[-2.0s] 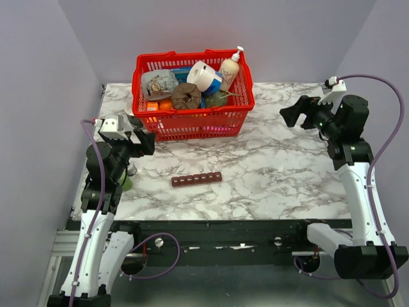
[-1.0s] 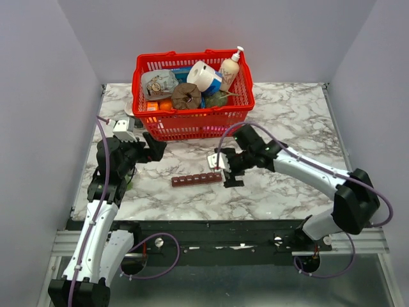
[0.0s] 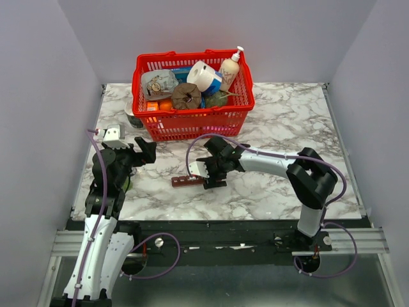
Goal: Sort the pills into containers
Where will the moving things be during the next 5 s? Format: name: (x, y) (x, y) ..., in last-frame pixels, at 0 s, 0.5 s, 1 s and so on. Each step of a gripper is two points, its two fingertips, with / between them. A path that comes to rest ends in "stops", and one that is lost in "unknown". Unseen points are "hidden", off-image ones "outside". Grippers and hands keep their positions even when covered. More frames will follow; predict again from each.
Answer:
dark red weekly pill organizer: (196, 179) (196, 180) (199, 175) (210, 173) (210, 169) (211, 166) (211, 164) (208, 166) (206, 168) stops
robot's left gripper: (133, 144)/(154, 142) (142, 148)/(160, 144) (168, 159)/(178, 152) (190, 159)/(198, 152) (195, 163)/(203, 154) (198, 164)/(205, 156) (201, 162)/(203, 159) (199, 164)/(201, 161) (197, 167)/(199, 163) stops
robot's right gripper: (212, 186)/(207, 170) (211, 183)/(209, 174) (215, 179)/(214, 169) (226, 180)/(225, 170) (225, 177)/(225, 168) (225, 174)/(225, 164) (225, 174)/(225, 164) (222, 173)/(223, 156) (215, 174)/(215, 156) (215, 177)/(215, 163) (215, 176)/(215, 168)

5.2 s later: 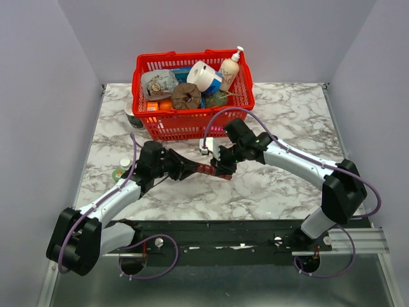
dark red weekly pill organizer: (206, 169) (206, 170) (206, 171) (205, 172) (204, 172) (203, 166) (204, 175) (206, 178) (208, 176) (209, 179) (208, 180)
robot's left gripper: (197, 168)/(199, 164) (197, 169)/(199, 165) (196, 171)/(198, 167) (196, 173)/(197, 168) (195, 173)/(196, 169) (195, 170)/(196, 165) (196, 179)/(197, 174) (194, 180)/(196, 176) (198, 176)/(200, 173) (199, 180)/(201, 178) (199, 180)/(201, 178)
robot's right gripper: (215, 174)/(215, 170) (216, 173)/(216, 171) (216, 172)/(216, 171) (214, 175)/(214, 168) (213, 172)/(213, 171) (213, 163)/(213, 163) (215, 147)/(215, 147) (214, 179)/(212, 162) (216, 182)/(214, 168) (217, 168)/(218, 161) (216, 166)/(218, 154)

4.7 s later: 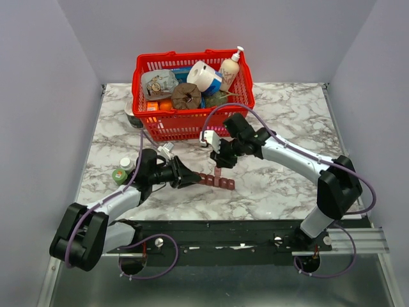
robot's left gripper: (199, 179)/(201, 177) (199, 179)/(201, 176) (201, 179)/(206, 173) (191, 173)/(203, 165) (178, 184)/(194, 177) (167, 164)/(186, 161) (141, 146)/(164, 143) (100, 164)/(121, 151) (107, 177)/(126, 164) (114, 186)/(129, 173) (114, 184)/(129, 172)
robot's right gripper: (217, 167)/(218, 160) (222, 157)/(224, 142) (225, 170)/(225, 154) (225, 171)/(225, 155) (226, 172)/(225, 155) (227, 173)/(226, 156) (215, 177)/(212, 159) (205, 175)/(201, 158) (206, 178)/(203, 161) stops

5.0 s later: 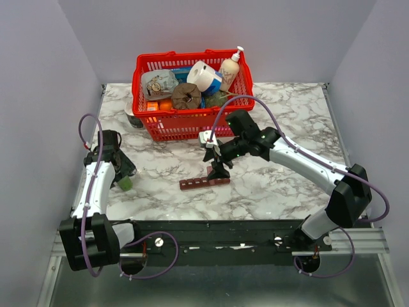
green pill bottle: (123, 180) (143, 176) (171, 170) (205, 161) (227, 155) (230, 152) (230, 154) (229, 155) (228, 161) stops
robot's left gripper: (114, 184)/(129, 172) (120, 180)/(130, 173) (159, 169)/(170, 166) (208, 155)/(218, 157) (220, 152)/(230, 152) (228, 150)/(237, 151) (225, 150)/(234, 150) (224, 153)/(232, 152) (207, 142)/(218, 140) (215, 153)/(222, 164) (219, 158)/(225, 166)
robot's right gripper: (207, 179)/(203, 162) (208, 181)/(204, 164) (211, 186)/(205, 169) (223, 179)/(222, 160) (229, 164)/(234, 147) (226, 167)/(229, 151) (228, 165)/(229, 151) (227, 166)/(228, 154) (228, 174)/(227, 162) (226, 177)/(223, 165) (225, 178)/(222, 167)

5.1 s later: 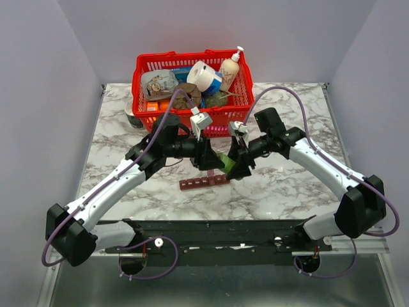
green pill bottle: (227, 164) (225, 160) (226, 158) (224, 170) (223, 174) (223, 171) (223, 165) (223, 166) (224, 176) (225, 179) (226, 180)
robot's left gripper: (220, 158)/(225, 164) (218, 158)/(225, 154) (208, 159)/(220, 153) (201, 162)/(208, 184) (216, 166)/(219, 189) (218, 168)/(222, 178) (217, 165)/(224, 160) (206, 158)/(217, 158) (193, 155)/(202, 177) (199, 159)/(205, 183) (206, 160)/(209, 184)
robot's right gripper: (226, 178)/(222, 167) (226, 169)/(228, 157) (225, 169)/(226, 156) (226, 184)/(222, 172) (225, 187)/(221, 175) (226, 186)/(222, 174) (226, 174)/(226, 161) (224, 177)/(223, 164) (227, 188)/(223, 175) (228, 190)/(223, 178) (228, 191)/(223, 179)

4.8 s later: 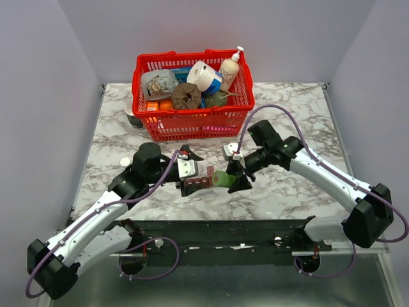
green pill bottle: (226, 180) (226, 180) (226, 180) (227, 173) (224, 167) (223, 165) (223, 165) (224, 166) (226, 173) stops
robot's left gripper: (204, 161)/(208, 185) (214, 161)/(216, 185) (223, 168)/(223, 188) (224, 169)/(228, 178) (219, 164)/(228, 161) (215, 161)/(224, 157) (216, 163)/(222, 157) (212, 158)/(222, 153) (194, 159)/(203, 181) (215, 164)/(218, 189) (223, 166)/(224, 181)
robot's right gripper: (228, 191)/(223, 179) (228, 191)/(223, 179) (228, 192)/(223, 179) (228, 188)/(225, 175) (226, 177)/(227, 164) (224, 174)/(225, 162) (224, 175)/(224, 162) (225, 178)/(224, 165) (228, 186)/(225, 174) stops

